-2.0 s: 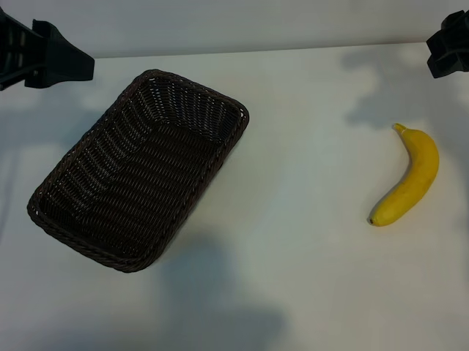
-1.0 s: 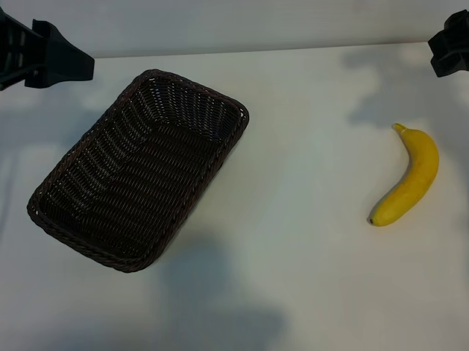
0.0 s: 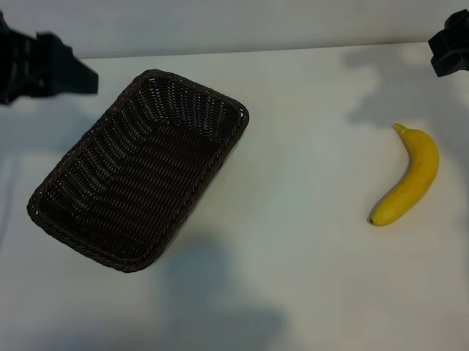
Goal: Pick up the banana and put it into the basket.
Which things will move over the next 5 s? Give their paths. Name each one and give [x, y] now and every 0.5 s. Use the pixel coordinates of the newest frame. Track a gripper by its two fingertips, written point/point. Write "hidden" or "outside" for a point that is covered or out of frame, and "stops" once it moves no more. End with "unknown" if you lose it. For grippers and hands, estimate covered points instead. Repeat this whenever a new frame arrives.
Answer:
robot's left gripper: [55, 84]/[93, 81] [95, 182]/[125, 162] [43, 203]/[74, 181] [15, 225]/[49, 202] outside/[29, 209] [7, 236]/[36, 205] [16, 262]/[44, 231] [28, 246]/[53, 215] [42, 242]/[65, 212] [49, 232]/[65, 211] [54, 223]/[61, 213]

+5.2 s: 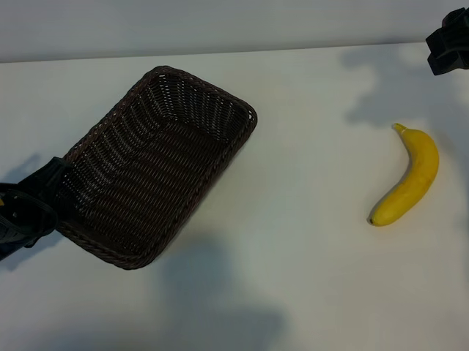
dark brown wicker basket: [149, 167] [184, 155] [166, 121] [171, 124] [177, 127] [196, 135] [216, 144] [232, 152] stops
robot's left gripper: [54, 221]/[62, 211] [70, 183]/[79, 175] [39, 134]/[48, 128] [51, 118]/[59, 112] [76, 103]/[84, 100] [126, 107]/[135, 105] [142, 109]/[150, 108] [135, 111]/[161, 103] [126, 98]/[154, 89] [71, 60]/[105, 57] [47, 99]/[85, 103]

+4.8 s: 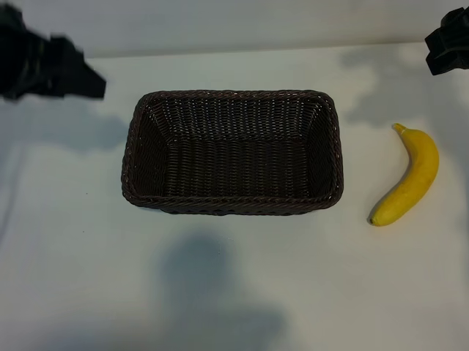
robot's left gripper: [63, 85]/[99, 86] [34, 93]/[74, 101] [39, 102]/[77, 111] [39, 115]/[77, 125] [37, 107]/[76, 117] [34, 108]/[73, 118] stops
robot's right gripper: [435, 65]/outside [435, 65]/outside [436, 68]/outside [421, 84]/[464, 72] [428, 107]/outside [410, 145]/[451, 141] [406, 152]/[446, 151] [407, 152]/[446, 153] [403, 168]/[441, 169] [401, 180]/[433, 181] [409, 181]/[435, 181]

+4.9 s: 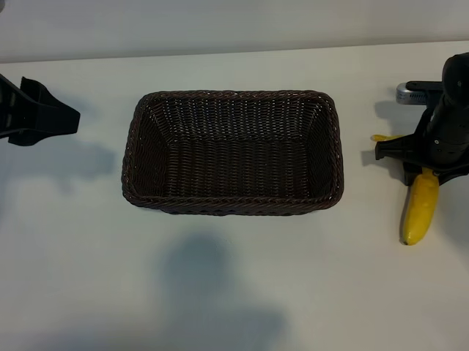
yellow banana: [418, 184] [433, 130] [403, 111] [338, 118] [273, 125] [265, 148] [256, 172] stops
robot's right gripper: [407, 181]/[433, 181] [424, 128]/[452, 128] [378, 106]/[405, 105] [298, 104]/[324, 97] [259, 121]/[282, 112] [245, 133]/[274, 121] [246, 124]/[283, 111] [344, 81]/[386, 70] [426, 77]/outside [454, 86]/outside outside

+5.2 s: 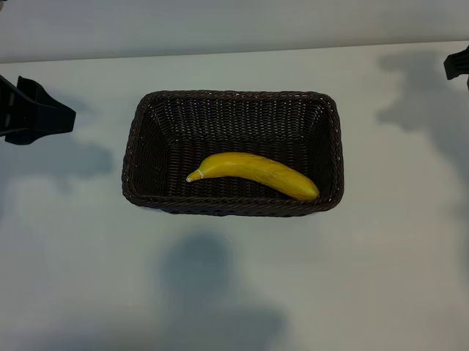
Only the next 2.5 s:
robot's right gripper: outside outside [463, 82]/outside stops

